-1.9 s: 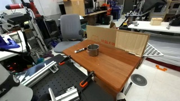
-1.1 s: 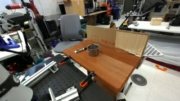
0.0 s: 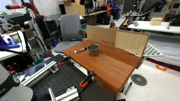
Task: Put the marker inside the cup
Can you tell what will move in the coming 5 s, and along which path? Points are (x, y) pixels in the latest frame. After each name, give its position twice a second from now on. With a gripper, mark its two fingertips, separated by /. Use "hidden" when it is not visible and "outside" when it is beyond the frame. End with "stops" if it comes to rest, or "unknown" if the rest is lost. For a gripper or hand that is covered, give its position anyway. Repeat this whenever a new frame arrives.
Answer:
gripper: (82, 5)/(73, 3) (81, 18)/(73, 15) (82, 27)/(75, 24) (81, 36)/(75, 32) (79, 42)/(74, 38) (80, 48)/(75, 44) (81, 51)/(76, 49) (82, 53)/(78, 50) (82, 53)/(79, 52) (82, 53)/(81, 52) (81, 51)/(80, 50)

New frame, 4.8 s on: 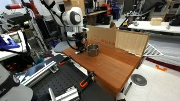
black and white marker: (81, 51) (81, 44) (85, 38) (90, 33) (95, 34) (95, 38) (95, 43) (95, 46) stops
gripper: (81, 52)/(80, 52) (81, 47)/(80, 46) (84, 38)/(83, 38) (91, 35)/(89, 34) (95, 36)/(94, 35) (96, 40)/(94, 40) (96, 45)/(94, 45) (96, 49)/(95, 48) (97, 48)/(93, 47) (96, 48)/(92, 46) (95, 41)/(91, 39)

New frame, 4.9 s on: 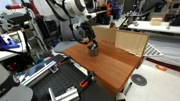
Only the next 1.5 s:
gripper: (95, 43)/(91, 41) (91, 33)/(87, 31) (84, 30)/(80, 27) (84, 30)/(79, 27)

